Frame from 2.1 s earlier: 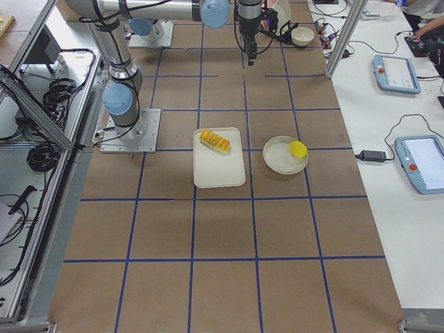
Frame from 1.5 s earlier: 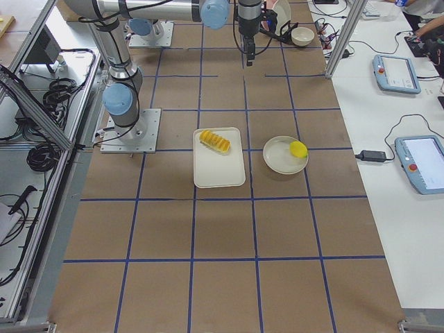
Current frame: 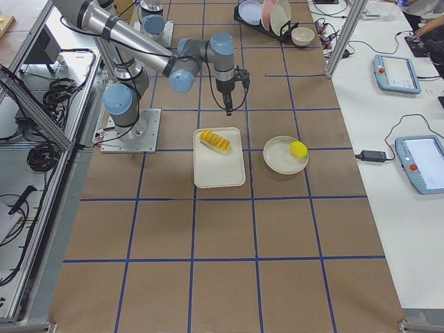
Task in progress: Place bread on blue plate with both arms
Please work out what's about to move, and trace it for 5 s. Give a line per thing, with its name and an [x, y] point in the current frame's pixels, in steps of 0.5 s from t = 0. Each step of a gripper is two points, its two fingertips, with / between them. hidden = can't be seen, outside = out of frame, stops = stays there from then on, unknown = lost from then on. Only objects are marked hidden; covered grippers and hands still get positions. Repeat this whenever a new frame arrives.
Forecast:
yellow ridged bread: [214, 142] [214, 142] [214, 142] [214, 142] [215, 138] [214, 132] [216, 107] [219, 75] [222, 44] [223, 33] [223, 30]
left gripper: [229, 116]/[230, 112] [218, 129]/[220, 125] [214, 138]/[216, 133] [215, 145]/[217, 139] [216, 143]/[218, 138] [216, 137]/[218, 131] [220, 111]/[221, 106] [225, 78]/[225, 74] [230, 45]/[230, 42] [231, 35]/[231, 31] [232, 32]/[232, 28]

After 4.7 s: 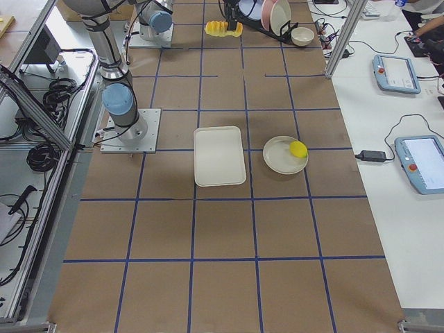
yellow ridged bread: [223, 29] [223, 31] [223, 33] [224, 34] [225, 35] [225, 34] [225, 34] [229, 39] [235, 47] [242, 59] [244, 67]
blue plate: [253, 7] [245, 8] [237, 10] [236, 24] [242, 50] [244, 60] [246, 68] stops
left gripper: [232, 31]/[232, 27] [232, 33]/[232, 29] [232, 35]/[232, 32] [232, 36]/[232, 33] [233, 37]/[233, 33] [233, 37]/[233, 33] [234, 37]/[234, 33] [237, 41]/[237, 38] [243, 49]/[243, 45] [248, 61]/[248, 58] [250, 69]/[250, 66]

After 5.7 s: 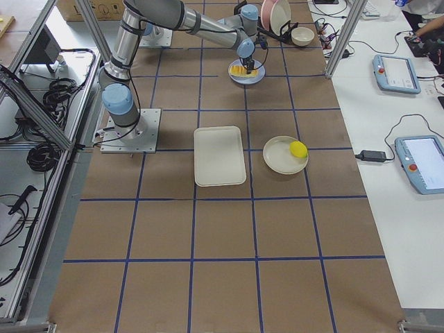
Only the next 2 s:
left gripper: [249, 74]/[249, 69] [253, 55]/[253, 51] [256, 38]/[256, 35] [245, 42]/[245, 39] [234, 46]/[234, 43]

